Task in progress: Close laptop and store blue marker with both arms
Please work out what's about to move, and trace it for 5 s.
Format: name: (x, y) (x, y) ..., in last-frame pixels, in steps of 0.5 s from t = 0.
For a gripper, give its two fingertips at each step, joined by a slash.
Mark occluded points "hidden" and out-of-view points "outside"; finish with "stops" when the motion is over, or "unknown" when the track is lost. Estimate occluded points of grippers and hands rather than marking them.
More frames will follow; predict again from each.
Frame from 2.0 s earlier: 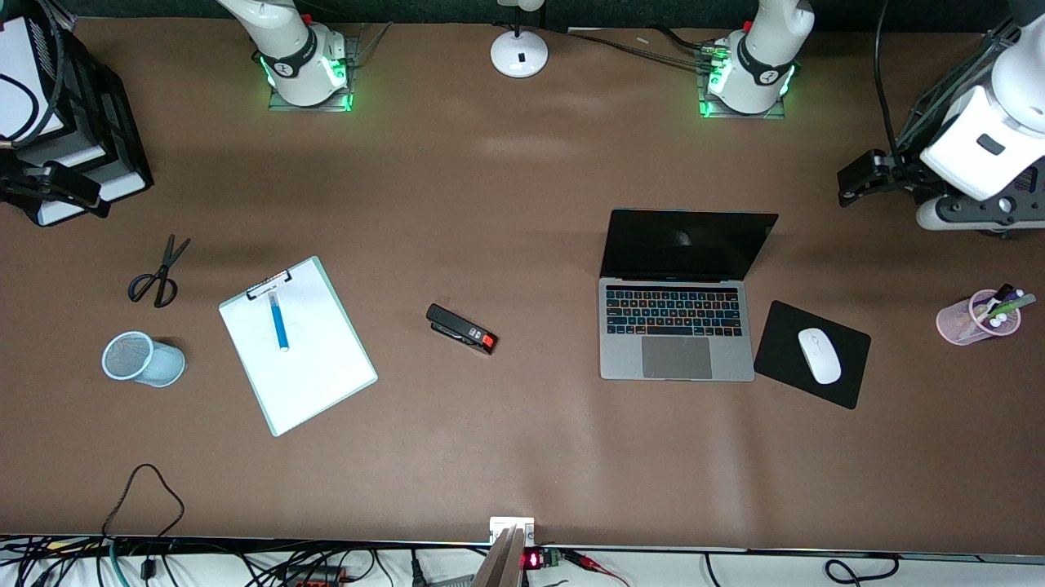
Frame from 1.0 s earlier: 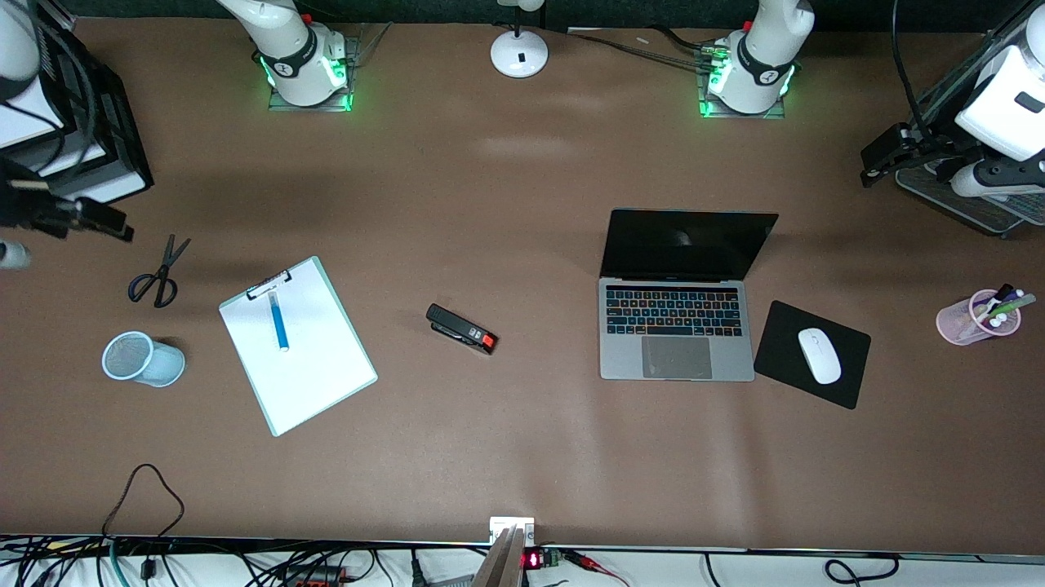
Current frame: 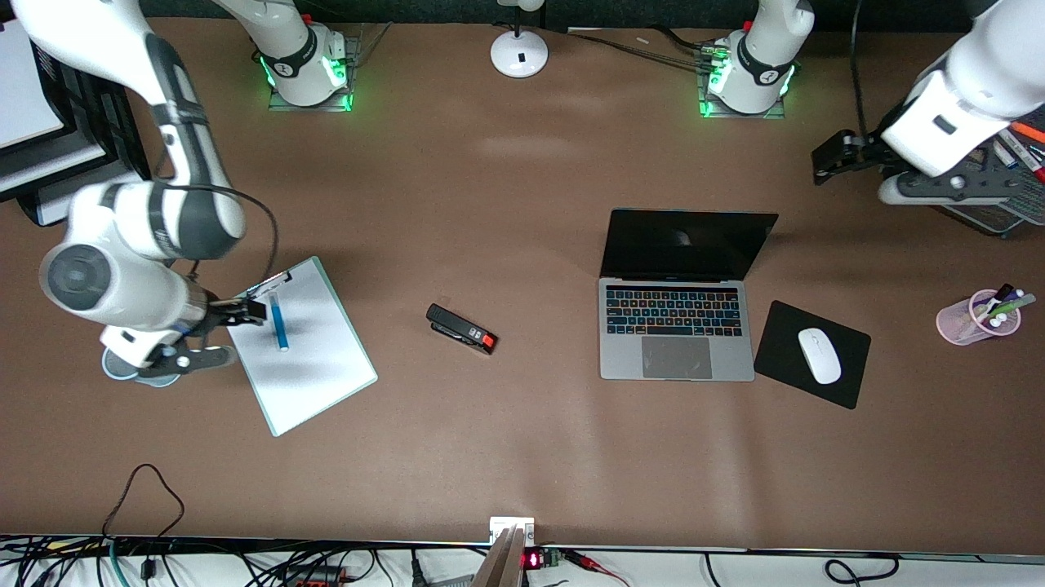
silver laptop: (681, 295) (681, 295) (681, 295) (681, 295) (681, 295) (681, 295) (681, 295) (681, 296) (681, 302) (681, 310) (680, 321)
robot's left gripper: (817, 179)/(881, 179) (778, 189)/(839, 192) (742, 194)/(799, 196) (717, 190)/(771, 194) (690, 183)/(742, 185) (688, 181)/(738, 182) (679, 193)/(727, 196) (675, 205)/(723, 208) (672, 221)/(720, 223) (671, 237)/(719, 238) (670, 260)/(717, 261)
robot's right gripper: (206, 329)/(257, 320) (228, 350)/(277, 340) (242, 354)/(288, 344) (254, 342)/(293, 334) (259, 341)/(290, 334) (265, 338)/(295, 331) (265, 339)/(289, 332) stops

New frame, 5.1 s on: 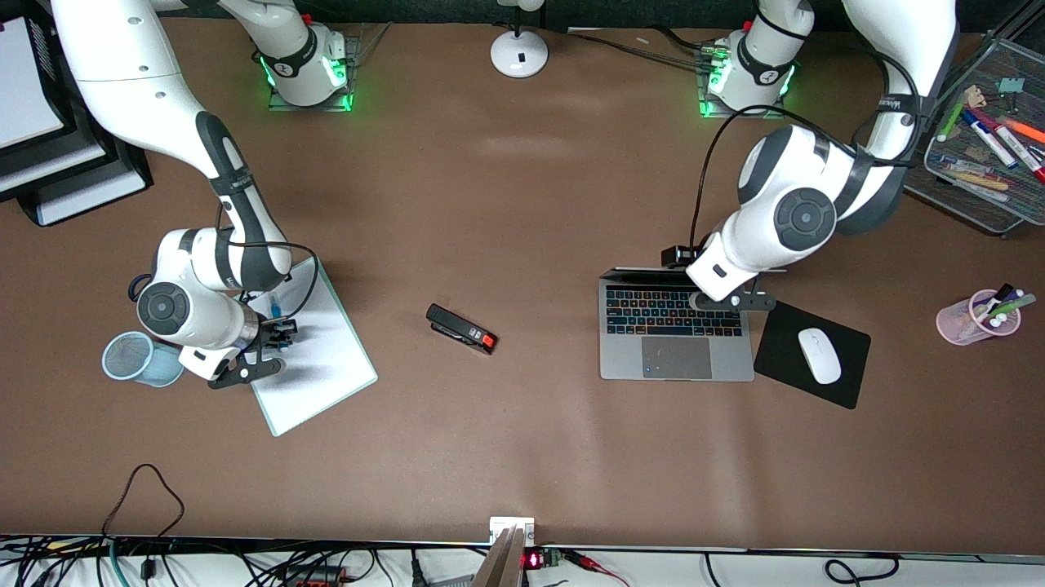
blue marker: (278, 321) (273, 325) (237, 332) (162, 337) (107, 354) (78, 357) (92, 339) (106, 329) (106, 338) stops
robot's left gripper: (670, 264)/(717, 264) (673, 294)/(719, 294) (669, 320)/(714, 321) (662, 334)/(706, 335) (658, 343)/(701, 346) (664, 358)/(708, 361) (698, 368)/(747, 368) (739, 366)/(793, 364) (789, 322)/(851, 317) (817, 272)/(883, 264) (820, 235)/(887, 226)
robot's right gripper: (272, 341)/(286, 338) (275, 342)/(283, 340) (241, 360)/(249, 358) (163, 358)/(172, 353) (130, 364)/(138, 356) (84, 363)/(92, 354) (100, 340)/(105, 330) (126, 334)/(130, 326) (121, 347)/(125, 338) (122, 345)/(126, 337) (129, 346)/(133, 338)

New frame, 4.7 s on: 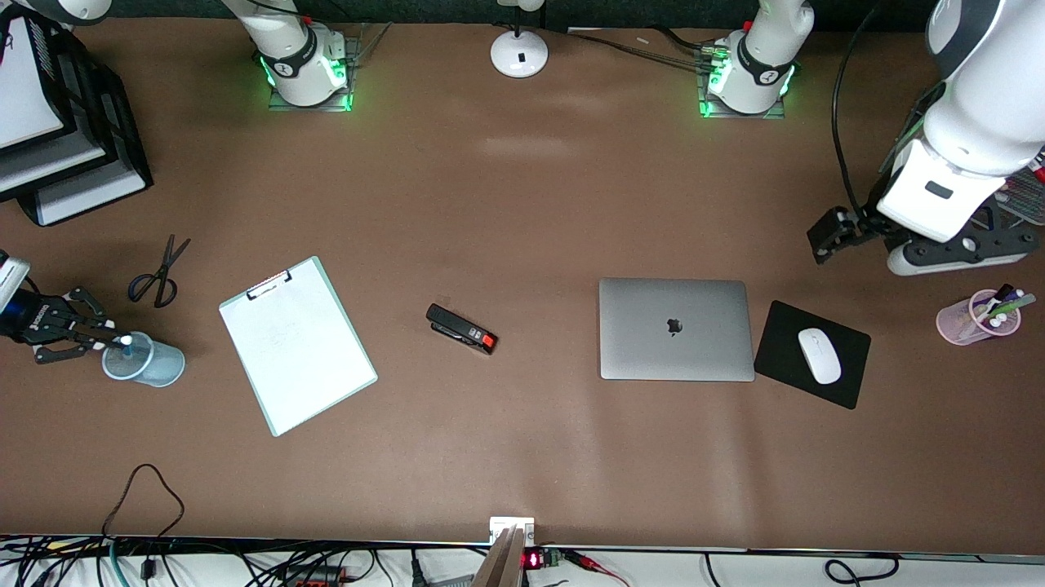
blue marker: (111, 342) (112, 345) (113, 347) (114, 349) (124, 352) (136, 359) stops
robot's left gripper: (818, 258)/(885, 249) (823, 225)/(891, 219) (855, 209)/(926, 210) (870, 192)/(942, 193) (869, 171)/(941, 172) (867, 165)/(939, 167) (863, 172)/(934, 174) (855, 180)/(924, 182) (859, 172)/(928, 174) stops
robot's right gripper: (127, 345)/(130, 336) (132, 347)/(136, 339) (137, 349)/(141, 341) (127, 352)/(132, 344) (138, 352)/(142, 344) (135, 355)/(144, 339) (109, 362)/(131, 316) (64, 348)/(88, 295) (76, 343)/(100, 287) (121, 344)/(152, 294) (120, 298)/(173, 273)

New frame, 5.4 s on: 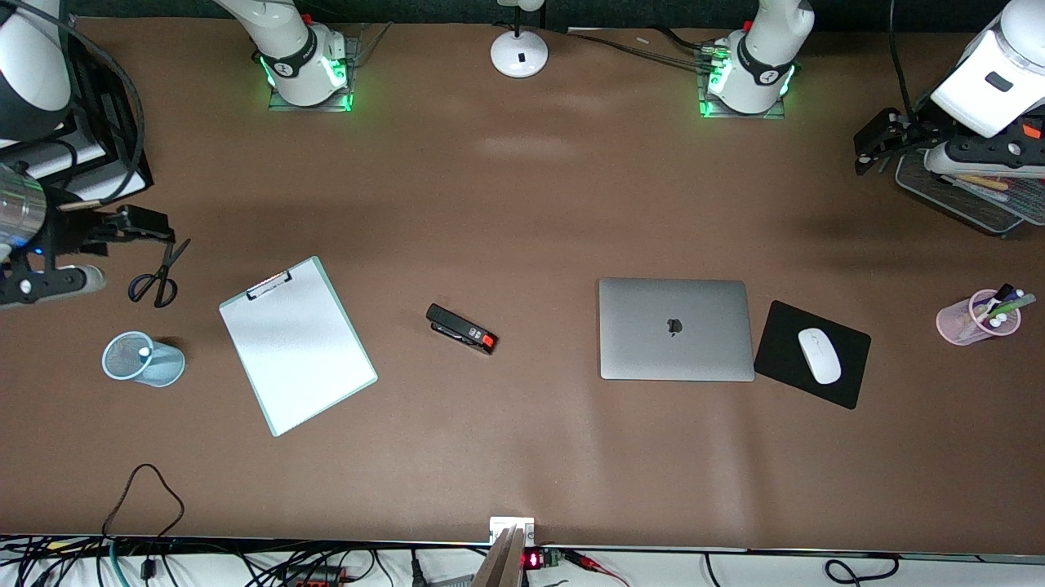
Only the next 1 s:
robot's right gripper: (105, 248)/(167, 237) (50, 202)/(117, 198) (59, 177)/(124, 179)

